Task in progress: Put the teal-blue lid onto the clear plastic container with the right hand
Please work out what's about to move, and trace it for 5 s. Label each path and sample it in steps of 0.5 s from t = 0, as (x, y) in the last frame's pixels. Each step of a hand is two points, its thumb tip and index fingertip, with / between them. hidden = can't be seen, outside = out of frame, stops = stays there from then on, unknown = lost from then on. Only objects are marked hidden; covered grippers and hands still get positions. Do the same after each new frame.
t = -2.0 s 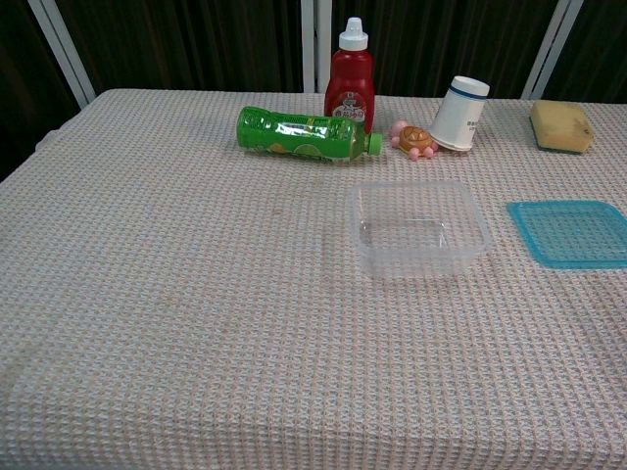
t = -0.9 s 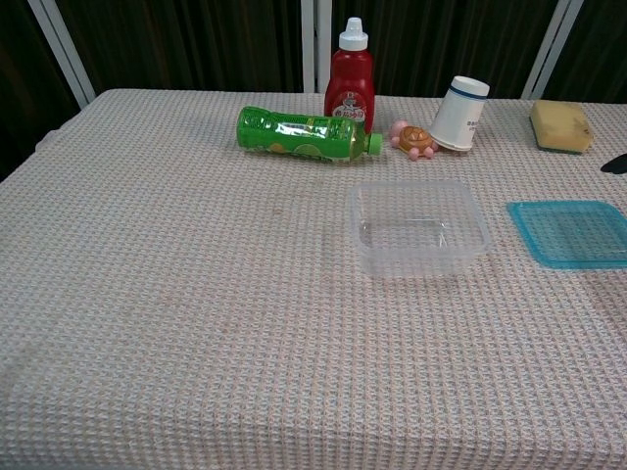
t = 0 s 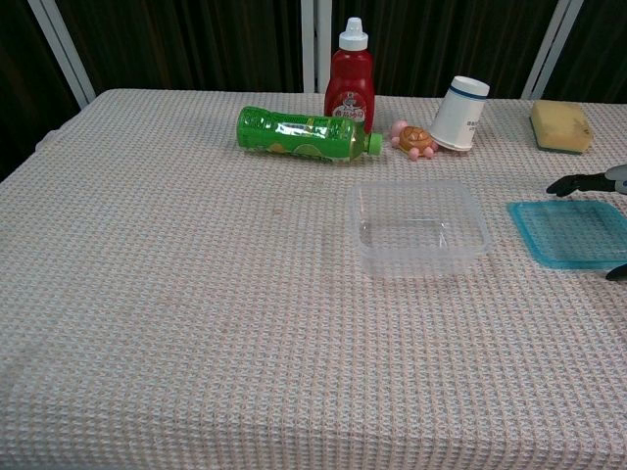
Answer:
teal-blue plastic lid: (578, 234) (582, 215) (540, 164) (451, 191) (416, 213) (413, 215) (421, 215) stops
right robot hand: (605, 277)/(547, 191) (602, 254)/(553, 164) (564, 214)/(509, 99) (470, 237)/(421, 128) (427, 257)/(388, 152) (421, 257)/(384, 155) (428, 256)/(392, 156) (432, 258)/(396, 159) (437, 269)/(394, 164) (438, 237)/(417, 173) (420, 205)/(433, 201)

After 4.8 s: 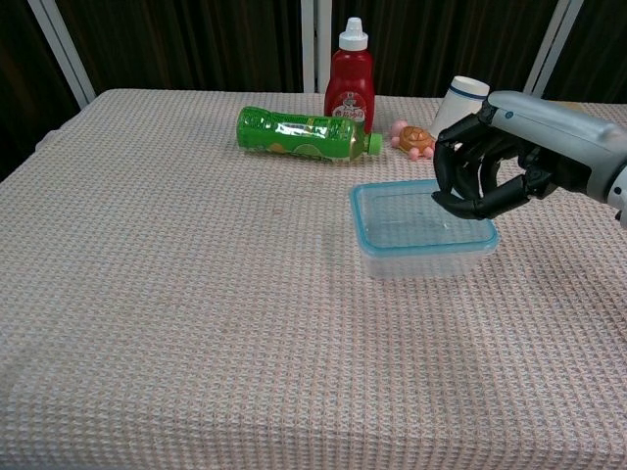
right robot hand: (432, 195)/(445, 192) (407, 216)/(420, 212) (387, 235)/(400, 231) (382, 234)/(395, 230) (368, 213)/(380, 209) (336, 218)/(349, 215) (360, 215)/(373, 212) (392, 222)/(405, 218) (393, 257)/(407, 253) (395, 256)/(408, 252) (430, 203)/(443, 200)

